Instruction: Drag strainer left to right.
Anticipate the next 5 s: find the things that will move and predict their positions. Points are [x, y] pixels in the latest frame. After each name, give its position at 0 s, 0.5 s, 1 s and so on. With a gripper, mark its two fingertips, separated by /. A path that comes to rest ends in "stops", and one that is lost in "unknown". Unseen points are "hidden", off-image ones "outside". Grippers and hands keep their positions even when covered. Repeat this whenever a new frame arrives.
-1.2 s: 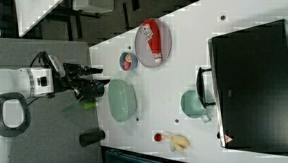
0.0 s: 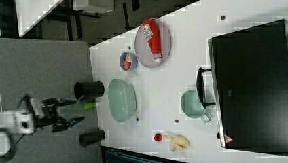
green oval strainer: [122, 100] [122, 100] [122, 100] [122, 100] [123, 100] [124, 99] [126, 99] [134, 97] [142, 96] [148, 95] [155, 94]
black robot gripper: [77, 101]/[85, 118] [93, 99]/[99, 114] [108, 96]/[112, 111] [124, 93]/[126, 108] [126, 92]/[127, 108] [128, 90]/[128, 108] [129, 89]/[131, 108] [139, 86]/[140, 105] [147, 83]/[148, 103] [155, 81]/[156, 102] [162, 81]/[164, 101]

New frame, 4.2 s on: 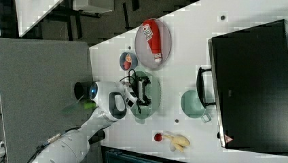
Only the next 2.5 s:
green oval strainer: [145, 95] [151, 94] [158, 94] [163, 93] [167, 93] [170, 93]
black robot gripper: [151, 82]/[151, 102] [158, 81]/[160, 102] [165, 80]/[168, 101] [170, 81]/[174, 101] [173, 82]/[178, 101] [175, 83]/[180, 101]

